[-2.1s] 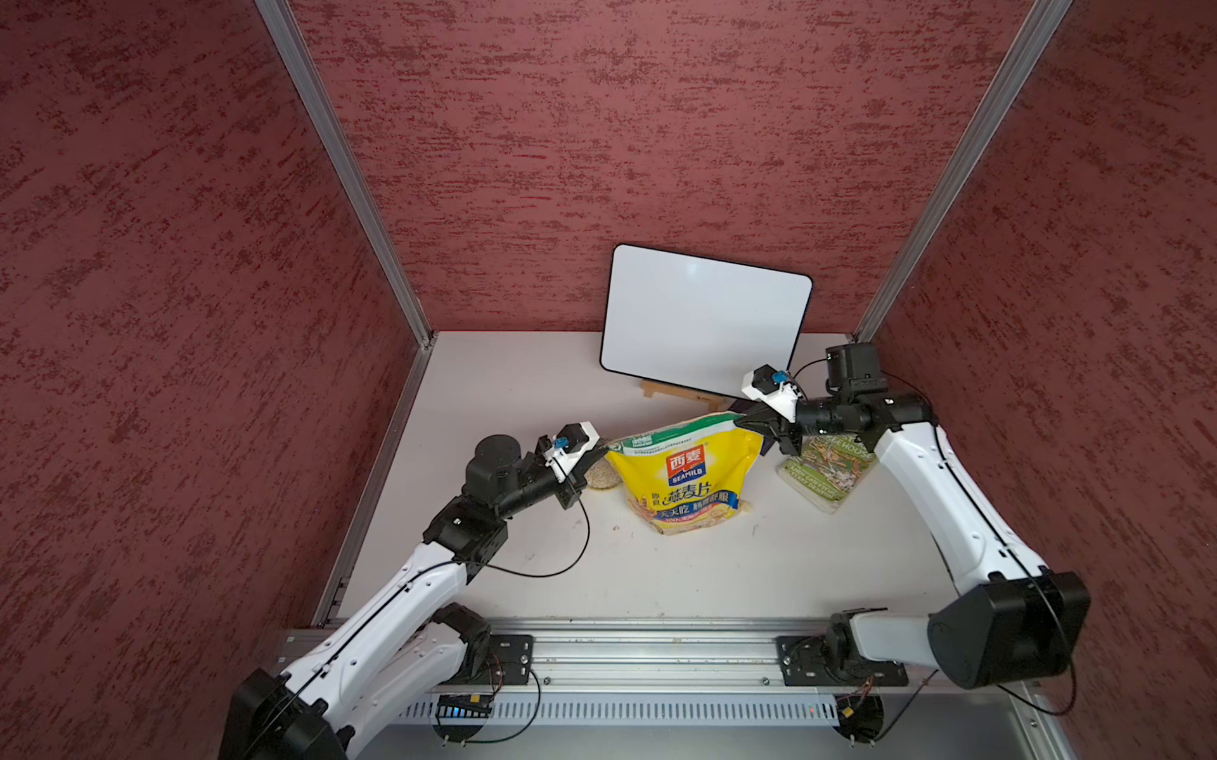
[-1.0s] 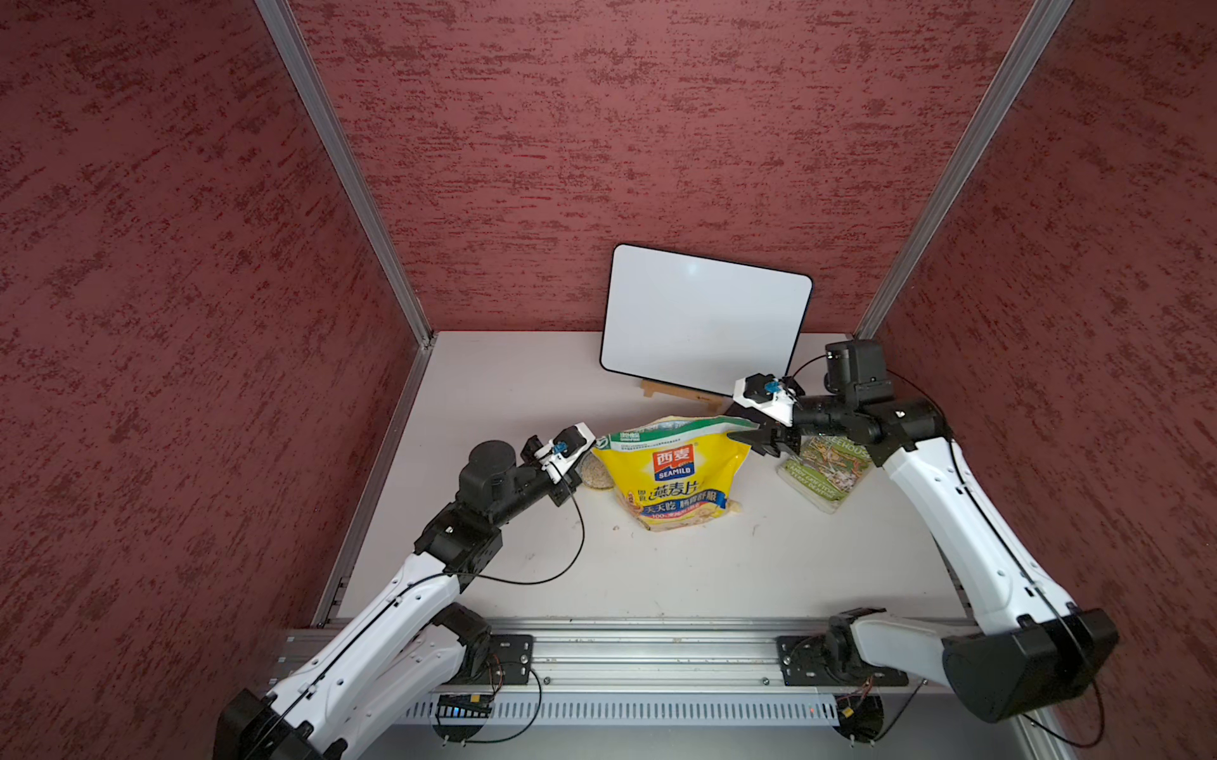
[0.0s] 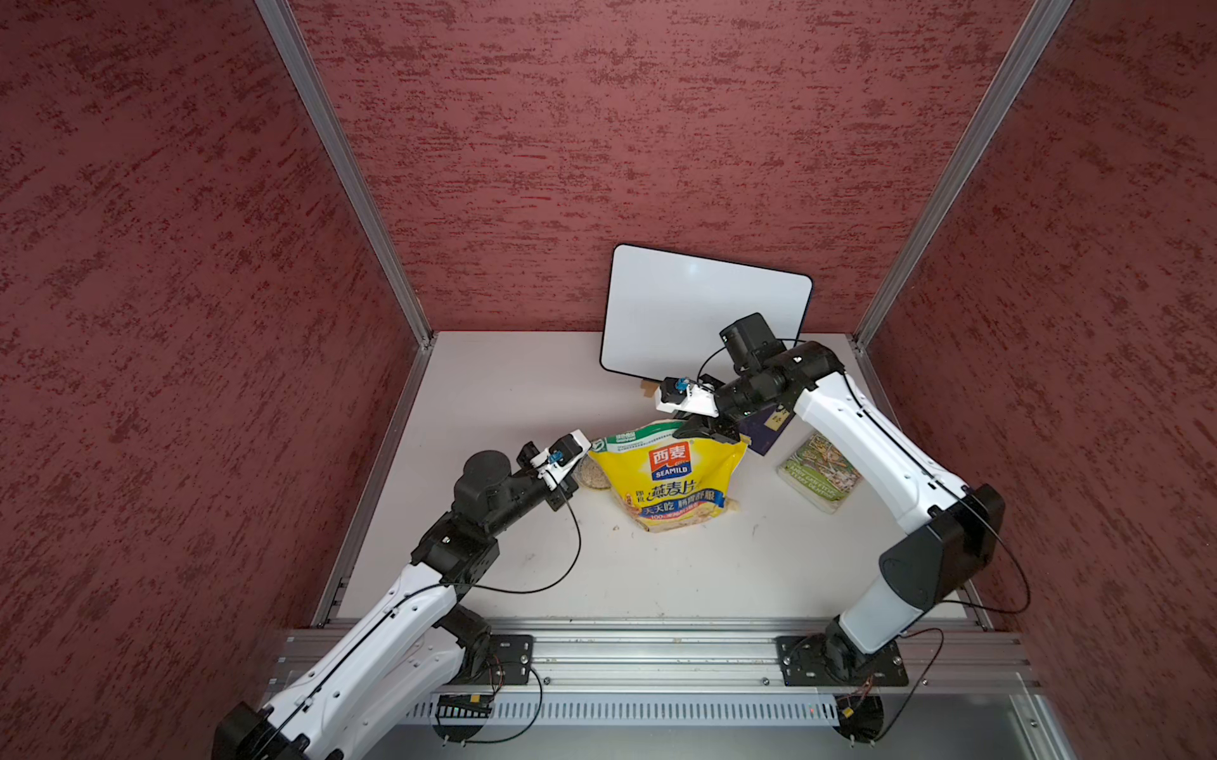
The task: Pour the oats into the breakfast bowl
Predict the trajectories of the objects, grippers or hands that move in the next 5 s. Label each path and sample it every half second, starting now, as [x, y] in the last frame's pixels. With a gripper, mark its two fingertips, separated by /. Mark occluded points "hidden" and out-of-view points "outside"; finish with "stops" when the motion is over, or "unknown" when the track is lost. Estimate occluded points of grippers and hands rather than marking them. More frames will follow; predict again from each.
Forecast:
robot's left gripper: [588, 444]/[589, 444] [587, 443]/[588, 444] [587, 445]/[587, 445] [605, 426]/[623, 463] [634, 426]/[640, 444] [637, 432]/[637, 434] [630, 424]/[637, 448] [629, 431]/[635, 451] [631, 439]/[632, 442] stops
robot's right gripper: [676, 436]/[674, 425] [684, 436]/[683, 423] [692, 429]/[691, 427] [701, 432]/[701, 431] [703, 434]/[702, 432] [701, 435]/[701, 427] [678, 448]/[676, 422] [678, 447]/[676, 424] [677, 433]/[677, 432] [670, 438]/[669, 431] [664, 438]/[663, 430]

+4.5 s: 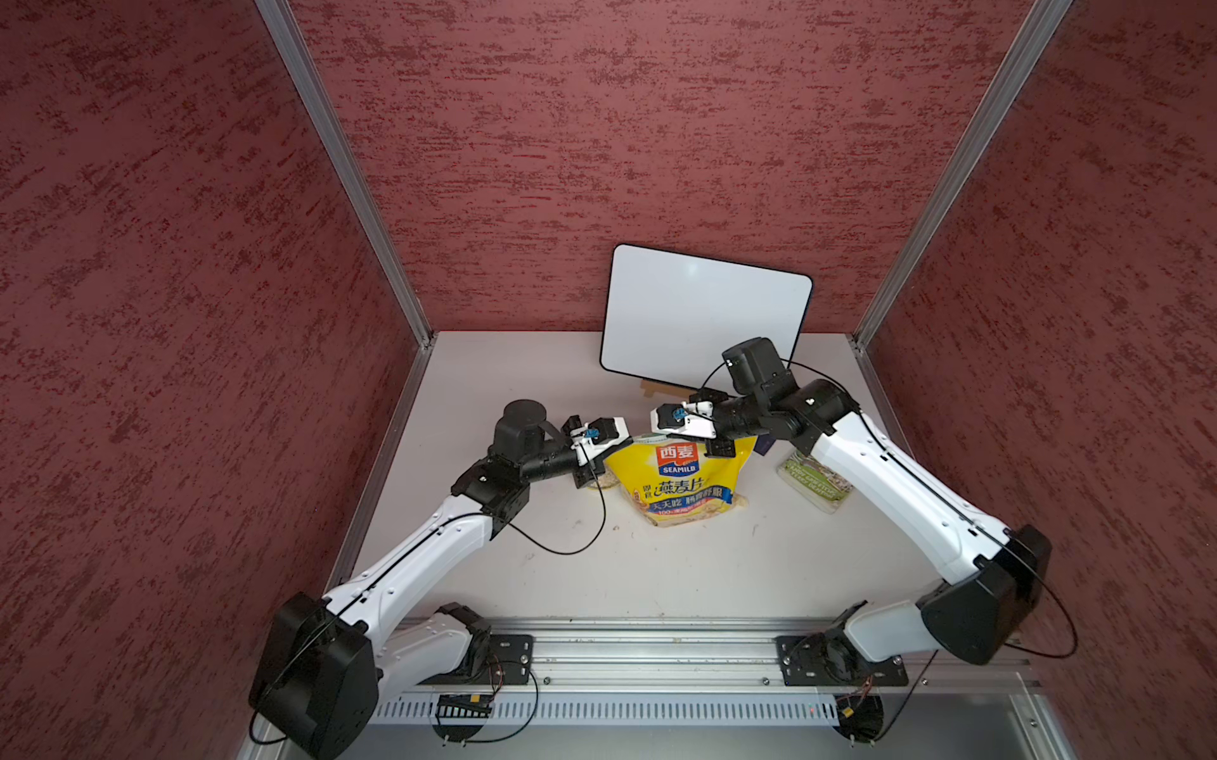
robot's left gripper: [631, 440]/[632, 442] [630, 441]/[631, 443] [630, 442]/[630, 444] [631, 443]/[631, 445] [631, 443]/[632, 445] [629, 444]/[630, 446] [629, 444]/[630, 446] [628, 446]/[629, 447] [627, 427]/[636, 451] [632, 435]/[636, 446] [611, 435]/[625, 469]
robot's right gripper: [668, 437]/[668, 433] [663, 436]/[662, 432] [665, 432]/[665, 432] [679, 429]/[679, 428] [688, 428]/[688, 426] [706, 420]/[706, 414] [715, 417]/[715, 412] [727, 409]/[728, 404] [730, 411]/[731, 410] [725, 419]/[728, 389] [676, 448]/[669, 405]

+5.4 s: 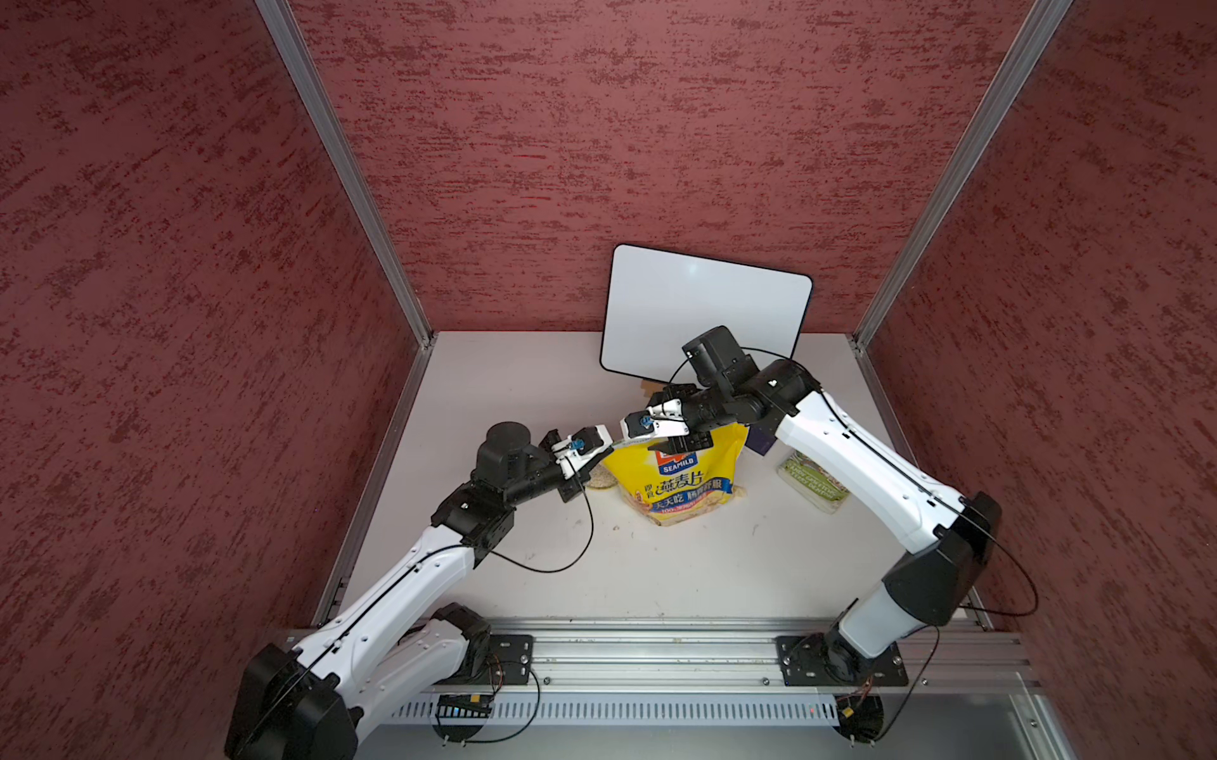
robot's left gripper: [608, 443]/[612, 450] [611, 446]/[611, 448] [609, 447]/[609, 448] [609, 447]/[609, 449] [609, 447]/[610, 449] [608, 447]/[609, 448] [604, 437]/[613, 455] [578, 415]/[609, 458] [445, 432]/[502, 425] [427, 472]/[478, 451] [447, 459]/[495, 446]
robot's right gripper: [650, 448]/[642, 419] [644, 438]/[643, 436] [650, 437]/[648, 431] [662, 431]/[661, 426] [674, 428]/[672, 424] [690, 418]/[689, 414] [705, 420]/[703, 383] [726, 414]/[748, 355] [790, 434]/[848, 415] [785, 467]/[837, 468] [773, 441]/[821, 442]

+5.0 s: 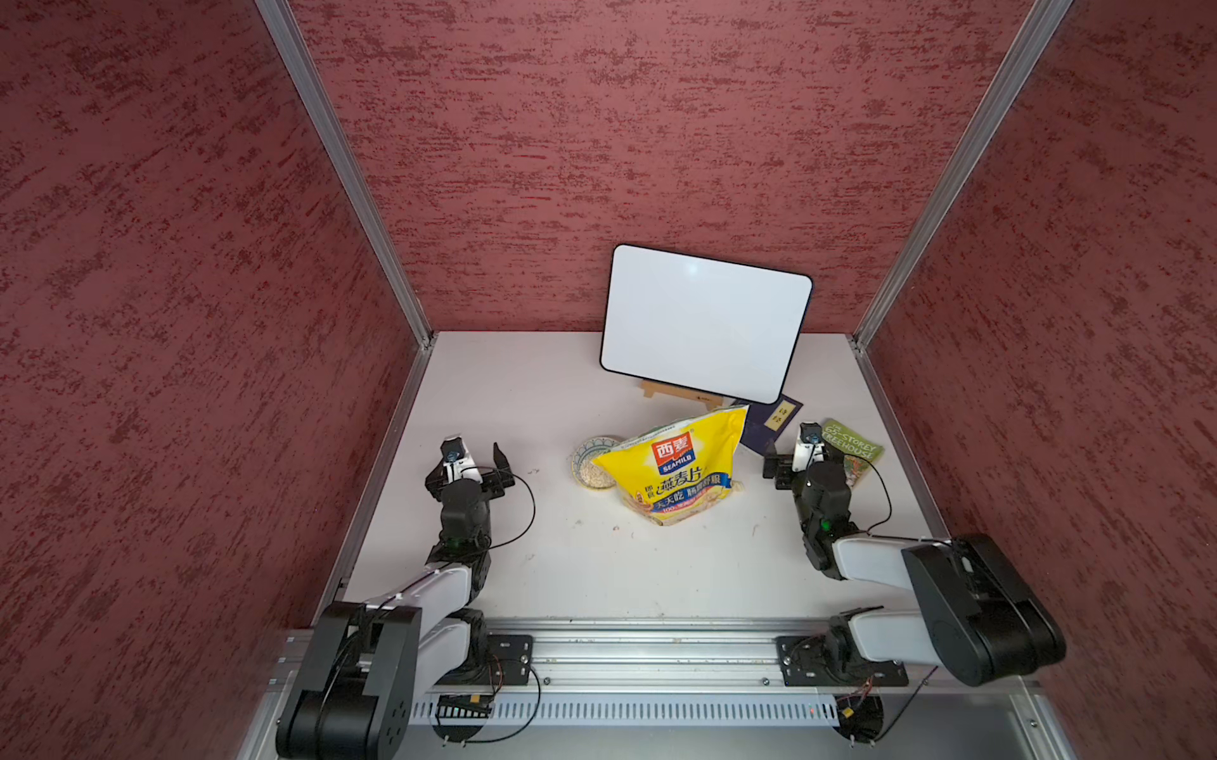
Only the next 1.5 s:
robot's left gripper: [447, 459]/[495, 446] [477, 426]/[523, 425] [468, 423]/[513, 419] unknown

